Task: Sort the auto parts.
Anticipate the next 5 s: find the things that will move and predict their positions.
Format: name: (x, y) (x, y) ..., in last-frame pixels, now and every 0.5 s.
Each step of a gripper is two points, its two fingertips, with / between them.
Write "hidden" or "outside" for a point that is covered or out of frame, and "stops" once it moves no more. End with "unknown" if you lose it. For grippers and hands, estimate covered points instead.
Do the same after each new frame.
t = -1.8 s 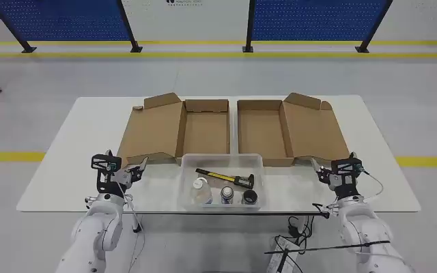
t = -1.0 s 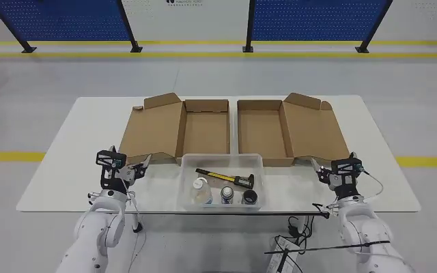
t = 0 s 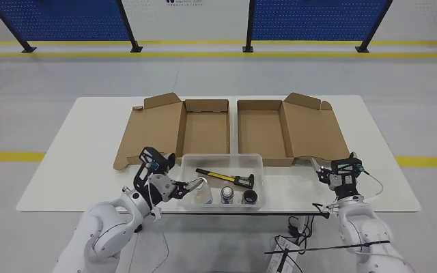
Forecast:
clear plastic water bottle: (201, 192) (201, 192) (201, 192) (201, 192) (201, 192) (201, 192) (203, 190) (204, 177) (208, 171) (223, 194) (228, 199)
robot's left gripper: (174, 157)/(205, 187) (185, 174)/(209, 213) (184, 171)/(208, 209) (186, 172)/(211, 206) (189, 175)/(213, 208) (193, 176)/(216, 207) (201, 180)/(214, 197) (199, 162)/(214, 179) (205, 158)/(221, 179) (228, 187)/(238, 219) (228, 192)/(237, 224)

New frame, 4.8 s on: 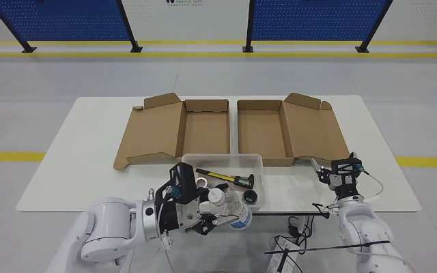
clear plastic water bottle: (231, 207) (222, 187) (212, 166) (202, 145) (201, 136) (199, 132) (196, 135) (193, 137) stops
robot's left gripper: (229, 191)/(237, 223) (229, 194)/(237, 226) (209, 162)/(222, 186) (198, 134)/(214, 151) (197, 125)/(213, 139) (194, 122)/(210, 133) (193, 124)/(208, 135) (191, 127)/(207, 137) (184, 122)/(212, 141) (186, 114)/(216, 136) (200, 120)/(229, 152)

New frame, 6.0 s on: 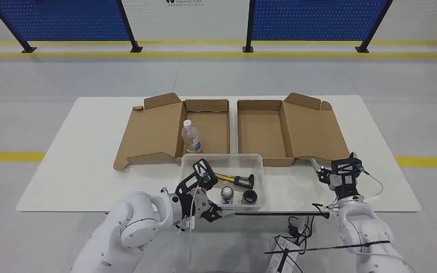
small dark spray can: (227, 195) (227, 195) (227, 195) (226, 194) (225, 193) (225, 192) (225, 189) (226, 175) (231, 191) (231, 197) (230, 196)
robot's left gripper: (215, 180)/(236, 220) (219, 172)/(239, 208) (219, 172)/(239, 206) (222, 178)/(235, 200) (224, 183)/(234, 201) (225, 185)/(234, 202) (227, 184)/(234, 196) (227, 169)/(235, 182) (231, 182)/(238, 199) (230, 187)/(237, 206) (229, 186)/(236, 204)

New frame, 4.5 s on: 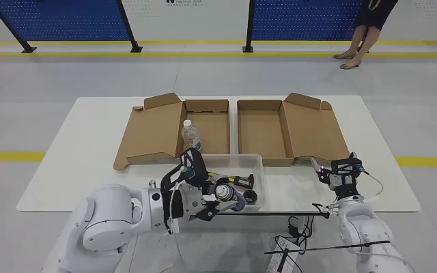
small dark spray can: (231, 197) (230, 196) (229, 179) (229, 153) (223, 147) (218, 141) (214, 139) (213, 140) (213, 143) (213, 145) hidden
robot's left gripper: (230, 187)/(237, 206) (229, 186)/(236, 204) (229, 171)/(237, 187) (229, 146)/(237, 159) (219, 135)/(228, 145) (215, 132)/(224, 141) (213, 133)/(221, 141) (212, 134)/(220, 142) (205, 129)/(225, 148) (211, 119)/(234, 144) (231, 121)/(253, 155)

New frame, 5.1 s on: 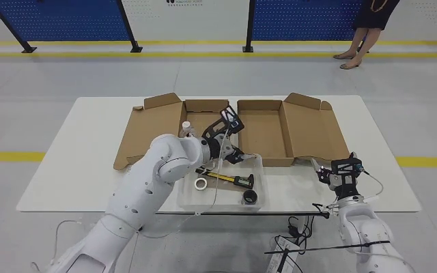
robot's left gripper: (235, 128)/(256, 164) (232, 158)/(253, 198) (220, 162)/(245, 195) (225, 164)/(248, 196) (225, 164)/(248, 196) (229, 167)/(254, 199) (227, 173)/(251, 203) (230, 177)/(249, 200) (238, 185)/(250, 201) (242, 189)/(250, 201) (246, 191)/(248, 193)

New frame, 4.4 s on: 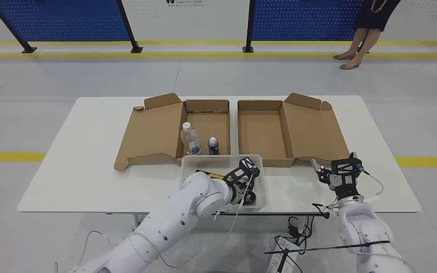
black tape roll: (249, 198) (248, 194) (248, 190) (239, 177) (229, 168) (217, 168) (215, 159) (221, 145) (226, 133) (224, 129) (223, 127)
robot's left gripper: (241, 188)/(251, 202) (245, 192)/(247, 194) (247, 186)/(248, 188) (245, 174)/(247, 176) (220, 161)/(223, 163) (208, 163)/(210, 165) (206, 162)/(209, 164) (214, 143)/(217, 144) (221, 129)/(224, 130) stops

